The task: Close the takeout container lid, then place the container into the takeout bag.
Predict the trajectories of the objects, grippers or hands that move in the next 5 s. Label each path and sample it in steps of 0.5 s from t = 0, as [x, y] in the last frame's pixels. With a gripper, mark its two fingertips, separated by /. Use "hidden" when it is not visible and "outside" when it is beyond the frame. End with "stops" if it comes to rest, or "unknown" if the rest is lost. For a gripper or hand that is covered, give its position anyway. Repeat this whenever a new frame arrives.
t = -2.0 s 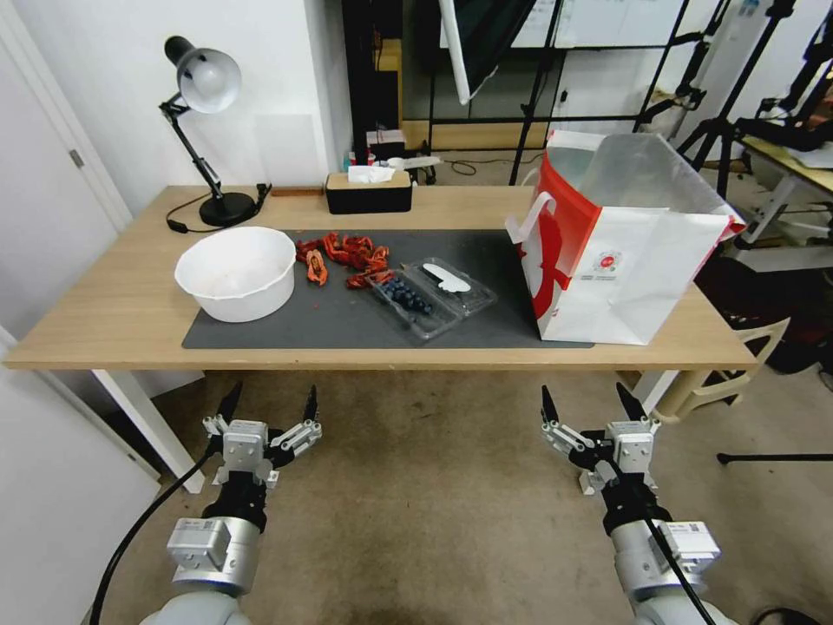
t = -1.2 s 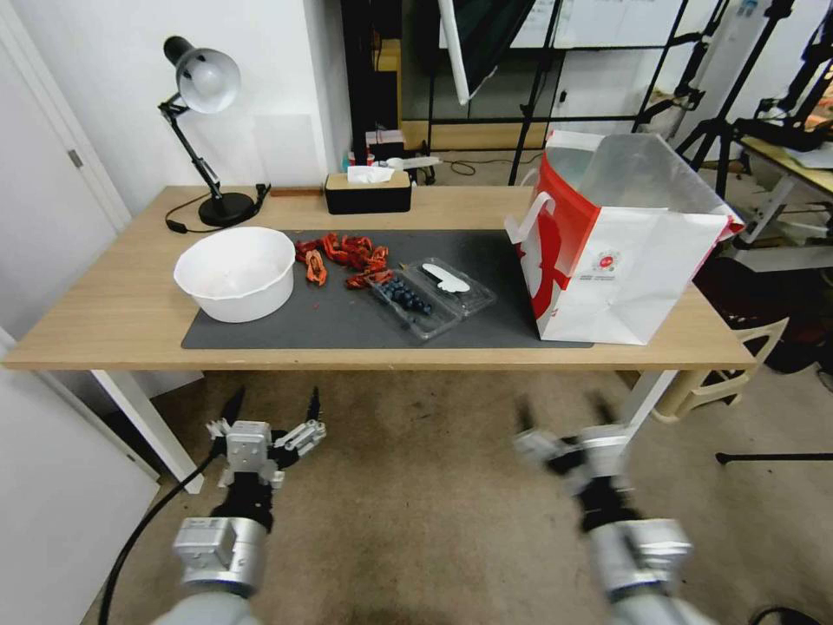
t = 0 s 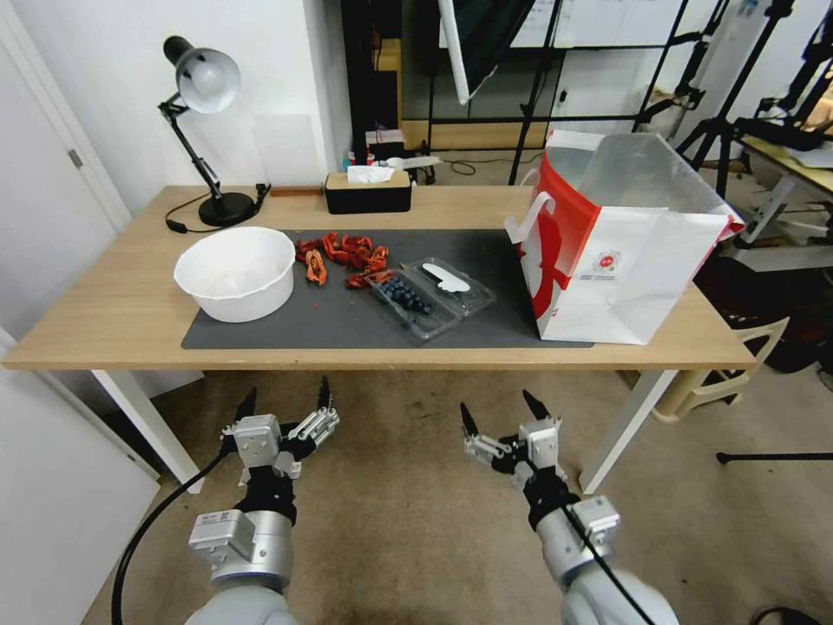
clear plastic clamshell container of blueberries: [431, 298] [431, 298] [431, 298] [431, 298] [431, 298] [428, 298] [420, 297] [412, 300] [403, 303] stops
robot's left gripper: [257, 389]/[324, 377] [267, 390]/[333, 382] [263, 397]/[328, 388] [261, 401]/[326, 392] [260, 403]/[324, 394] [259, 405]/[323, 395] [256, 406]/[320, 395] [257, 409]/[320, 398] stops
robot's right gripper: [522, 391]/[462, 404] [501, 336]/[453, 339] [475, 314]/[446, 290] [472, 326]/[442, 299] [461, 322]/[431, 295] [448, 316]/[417, 290] [431, 315]/[400, 290] [408, 321]/[374, 297] [396, 327]/[361, 304] [396, 337]/[359, 315] [399, 346]/[362, 323]

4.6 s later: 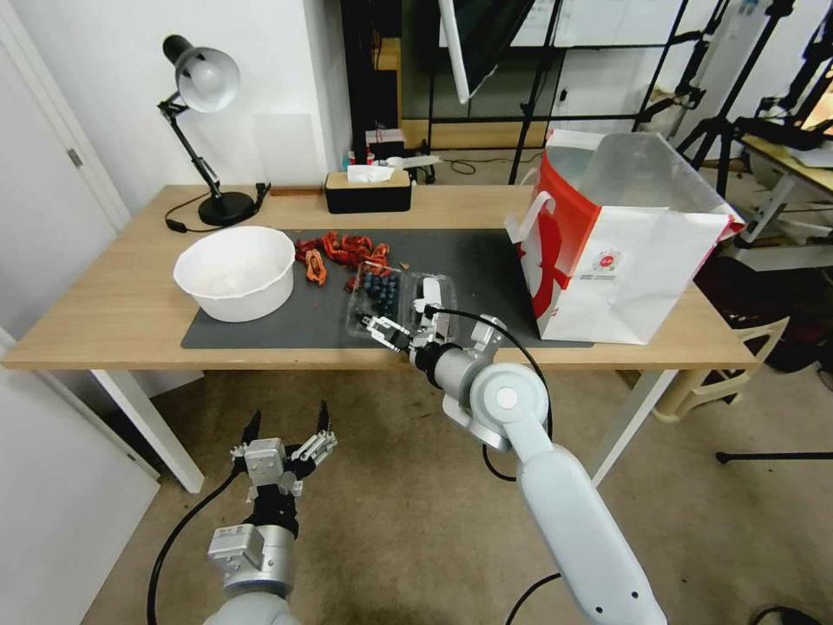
robot's right gripper: [395, 338]/[359, 316] [404, 345]/[366, 324] [487, 330]/[437, 334] [533, 365]/[475, 378] [528, 377]/[469, 394] [498, 367]/[443, 377] [421, 368]/[393, 342] [403, 348]/[391, 305] [403, 345]/[393, 300] [407, 348]/[396, 304] [410, 348]/[399, 304]

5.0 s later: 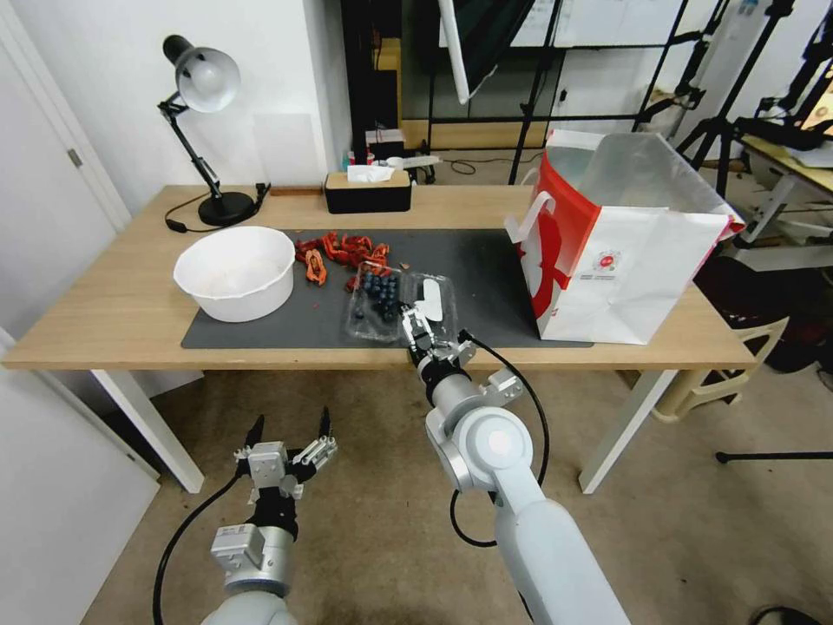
clear plastic clamshell container of blueberries: [401, 307] [404, 300] [408, 293] [400, 296] [390, 300] [384, 303] stops
robot's left gripper: [265, 416]/[326, 408] [265, 416]/[326, 408] [264, 418]/[325, 409] [263, 421]/[324, 411] [267, 422]/[328, 413] [269, 416]/[330, 407] [273, 386]/[326, 369] [297, 344]/[330, 318] [328, 311]/[354, 287] [333, 303]/[361, 281] [346, 312]/[377, 292]
robot's right gripper: [410, 348]/[399, 304] [413, 340]/[402, 297] [442, 300]/[412, 267] [412, 281]/[372, 268] [378, 304]/[348, 283] [377, 308]/[357, 287] [374, 309]/[367, 303] [380, 315]/[380, 315] [384, 316]/[384, 316] stops

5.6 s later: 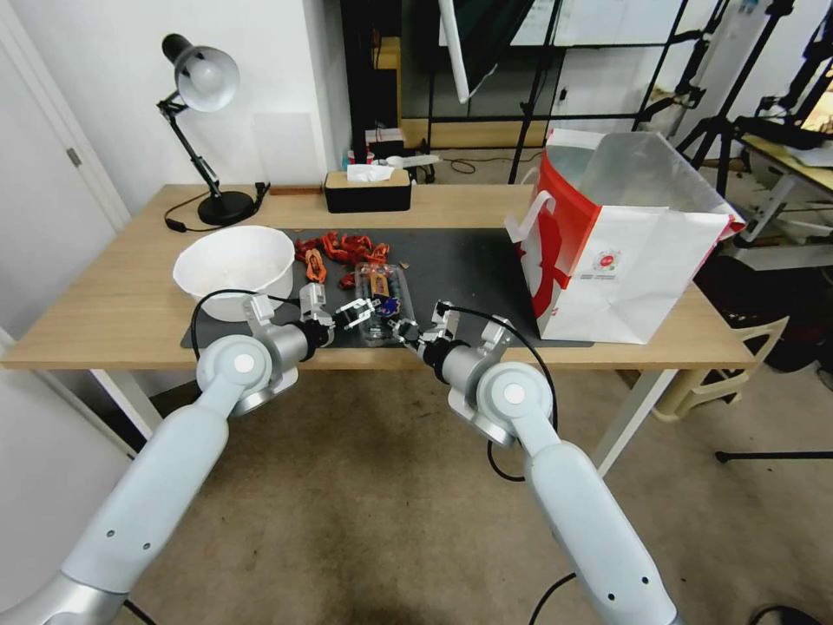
clear plastic clamshell container of blueberries: [384, 303] [387, 303] [388, 302] [382, 285] [379, 248] [412, 166] [503, 89] [606, 88] hidden hidden hidden
robot's left gripper: [357, 316]/[387, 298] [371, 311]/[381, 305] [377, 305]/[377, 305] [374, 291]/[374, 291] [362, 248]/[362, 248] [398, 164]/[398, 164] [489, 73]/[489, 73] [609, 95]/[609, 95] [638, 126]/[639, 126] [621, 122]/[662, 132] [534, 131]/[593, 144]
robot's right gripper: [384, 321]/[384, 321] [384, 321]/[384, 321] [399, 316]/[399, 316] [463, 299]/[463, 299] [493, 366]/[470, 370] [509, 386]/[455, 394] stops

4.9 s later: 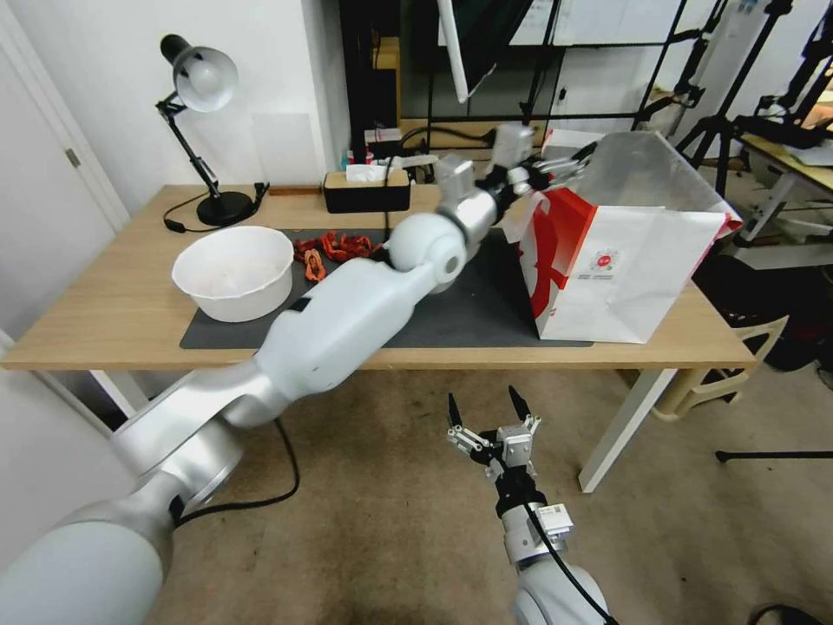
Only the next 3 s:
robot's left gripper: [557, 120]/[618, 134] [430, 199]/[482, 210] [336, 299]/[393, 313] [296, 346]/[356, 357] [282, 375]/[342, 381] stops
robot's right gripper: [508, 390]/[450, 397] [506, 383]/[448, 392] [513, 372]/[454, 382] [553, 360]/[493, 368] [576, 373]/[515, 376] stops

